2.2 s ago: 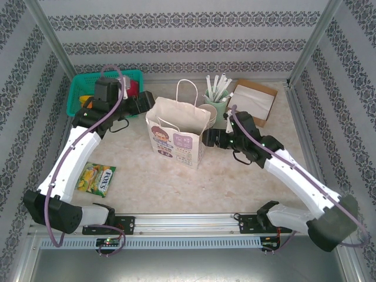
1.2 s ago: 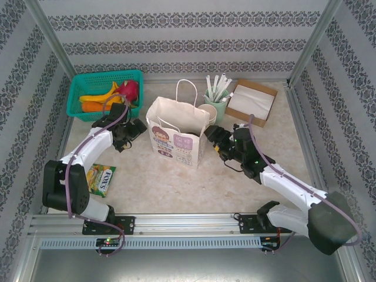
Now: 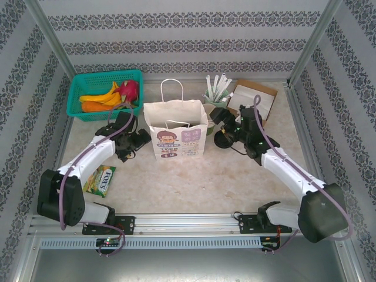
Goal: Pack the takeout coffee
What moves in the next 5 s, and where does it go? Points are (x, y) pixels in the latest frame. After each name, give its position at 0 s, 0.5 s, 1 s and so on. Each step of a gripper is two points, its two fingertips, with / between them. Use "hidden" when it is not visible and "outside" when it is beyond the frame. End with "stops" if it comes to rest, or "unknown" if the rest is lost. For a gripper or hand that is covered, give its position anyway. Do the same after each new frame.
white wrapped straw: (223, 101) (223, 101) hidden (223, 101) (224, 99) (224, 99) (227, 91) (247, 90) (221, 101) hidden hidden
robot's left gripper: (131, 154)/(147, 141) (122, 139)/(138, 126) (126, 118)/(143, 108) (129, 119)/(146, 109) (130, 121)/(147, 111) (130, 121)/(147, 111) (131, 121)/(148, 111) (128, 117)/(146, 107) (127, 120)/(145, 108) (134, 120)/(150, 109) (140, 118)/(156, 107)
robot's right gripper: (211, 114)/(221, 127) (218, 105)/(233, 114) (220, 98)/(234, 103) (221, 97)/(231, 100) (229, 91)/(239, 95) (230, 94)/(232, 95) (240, 85)/(240, 85) (258, 92)/(259, 92) (246, 104)/(246, 104) (196, 111)/(196, 110) (172, 118)/(175, 115)

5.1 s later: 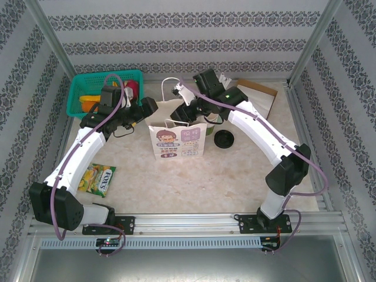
white paper napkin: (251, 102) (251, 102) (251, 102) (251, 102) (251, 102) (251, 102) (251, 101) (253, 95) (256, 88) (263, 99) (266, 107)
robot's left gripper: (140, 117)/(156, 107) (142, 117)/(158, 107) (144, 111)/(159, 104) (143, 110)/(158, 104) (141, 110)/(157, 103) stops
robot's right gripper: (172, 119)/(177, 113) (193, 109)/(212, 99) (241, 102)/(261, 109) (237, 93)/(254, 100) (240, 108)/(255, 111) (247, 108)/(248, 108) (250, 102)/(250, 102) (252, 95)/(252, 95) (258, 92)/(258, 92) (262, 102)/(263, 103) (252, 104)/(267, 108)

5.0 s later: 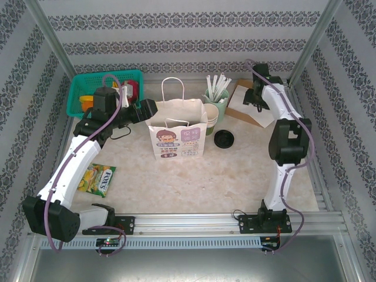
white paper napkin: (266, 107) (266, 107) (265, 106) (267, 103) (267, 95) (242, 86) (205, 90) (191, 85) (197, 80) (199, 84) (195, 86)
robot's left gripper: (140, 112)/(156, 107) (140, 113)/(157, 107) (139, 112)/(155, 107) (138, 112)/(155, 107) (129, 105)/(149, 105) (153, 80)/(168, 101) (184, 77)/(186, 108) (191, 74)/(190, 101) (187, 91)/(187, 92) stops
robot's right gripper: (251, 103)/(265, 106) (267, 114)/(277, 127) (265, 110)/(274, 122) (274, 108)/(275, 109) (277, 87)/(277, 87) (234, 79)/(235, 79) (194, 85)/(194, 85) (180, 88)/(181, 87) (195, 89)/(201, 73) (200, 104)/(207, 85) (194, 96)/(196, 87)

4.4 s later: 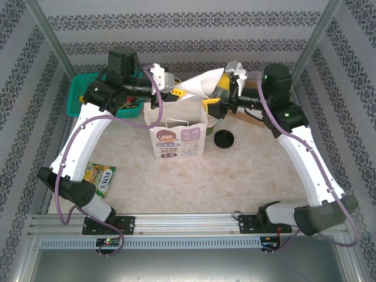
white paper napkin: (200, 84) (196, 86) (192, 87) (187, 91) (174, 100) (163, 108) (160, 111) (159, 119) stops
robot's left gripper: (186, 92)/(186, 92) (186, 92)/(186, 92) (181, 93)/(181, 98) (157, 88)/(163, 101) (107, 94)/(129, 87) (107, 129)/(124, 114) (117, 140)/(131, 123) (124, 140)/(137, 123) (128, 141)/(142, 125) (131, 136)/(145, 121) (129, 133)/(144, 119)
robot's right gripper: (202, 102)/(212, 83) (194, 102)/(197, 86) (194, 90)/(195, 89) (197, 88)/(197, 87) (180, 98)/(180, 97) (165, 107)/(165, 106) (160, 113)/(161, 112) (158, 122)/(164, 115) (161, 115)/(174, 103) (216, 100)/(240, 98) (247, 117)/(269, 124)

